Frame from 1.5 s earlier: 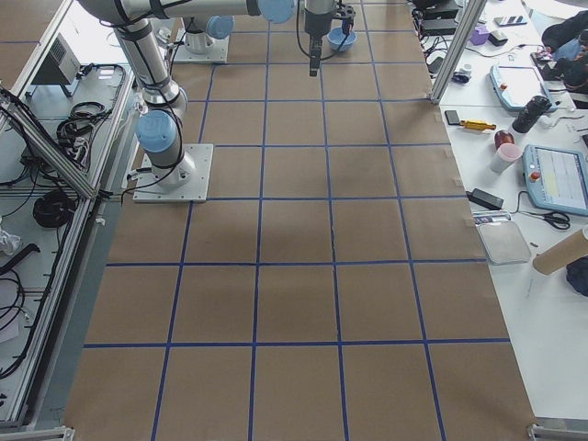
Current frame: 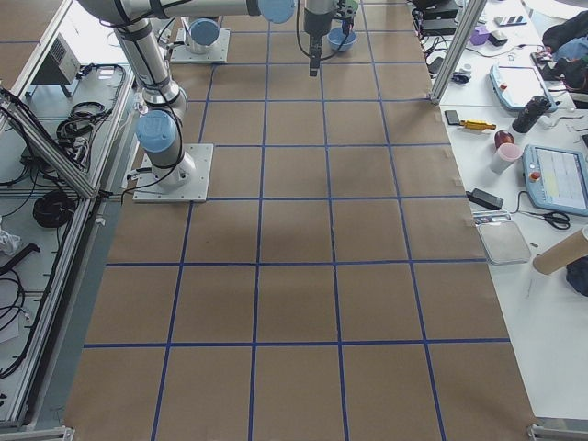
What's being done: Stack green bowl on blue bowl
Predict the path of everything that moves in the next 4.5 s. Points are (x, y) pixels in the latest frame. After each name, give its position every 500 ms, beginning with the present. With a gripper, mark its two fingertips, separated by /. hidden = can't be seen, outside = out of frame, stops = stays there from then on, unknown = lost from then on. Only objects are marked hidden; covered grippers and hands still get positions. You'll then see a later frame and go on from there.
green bowl: (345, 6) (347, 20) (345, 27) (343, 33) stops
right gripper: (342, 3)/(342, 0) (344, 16)/(344, 13) (343, 23)/(343, 19) (341, 29)/(341, 25) (340, 27)/(340, 22) (339, 21)/(339, 14) outside outside outside outside

